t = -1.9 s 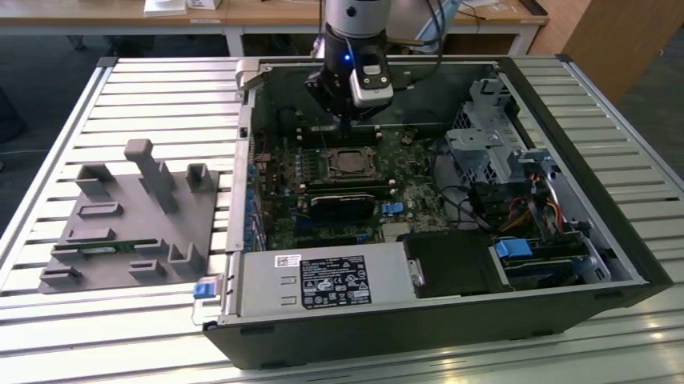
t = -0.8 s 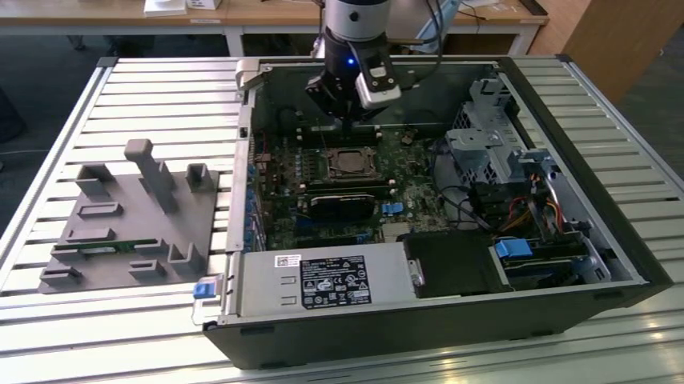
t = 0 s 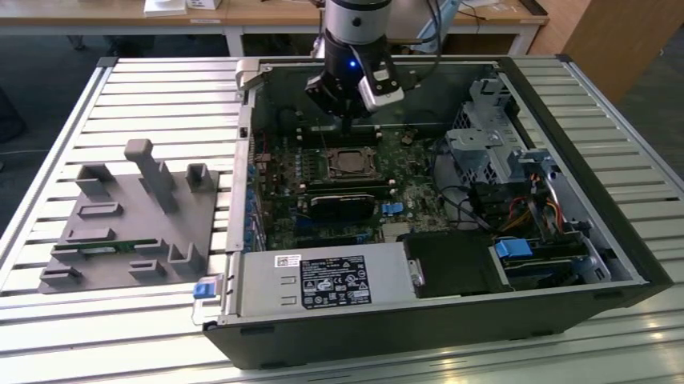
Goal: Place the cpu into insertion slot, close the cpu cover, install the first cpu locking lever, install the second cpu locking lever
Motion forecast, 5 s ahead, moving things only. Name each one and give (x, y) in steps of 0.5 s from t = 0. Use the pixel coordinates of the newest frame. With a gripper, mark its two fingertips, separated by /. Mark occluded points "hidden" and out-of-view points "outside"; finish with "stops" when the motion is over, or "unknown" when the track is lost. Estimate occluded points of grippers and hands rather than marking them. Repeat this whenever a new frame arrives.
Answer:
gripper: (345, 137)/(345, 137) (344, 137)/(344, 137) (343, 138)/(343, 138) (336, 138)/(336, 138) (327, 139)/(327, 139) (321, 139)/(320, 139) (315, 139)/(315, 139) (312, 138)/(312, 138) (312, 135)/(311, 135) (312, 134)/(312, 134) (318, 133)/(318, 133)

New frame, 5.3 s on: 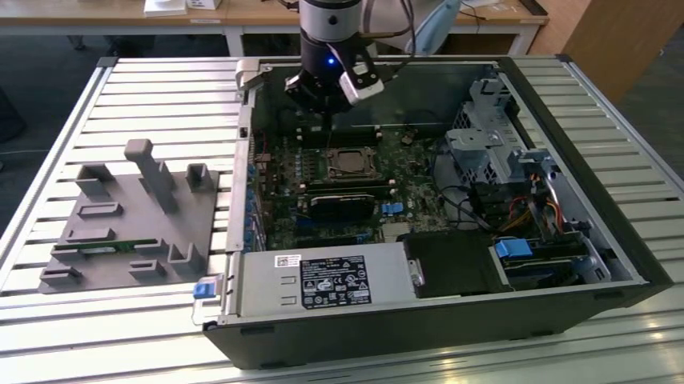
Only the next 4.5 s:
metal cpu locking lever: (330, 133) (338, 137) (345, 141) stops
gripper: (325, 133)/(324, 133) (337, 133)/(337, 133) (342, 133)/(342, 133) (342, 134)/(342, 134) (343, 137)/(342, 137) (343, 137)/(343, 137) (344, 139)/(344, 139) stops

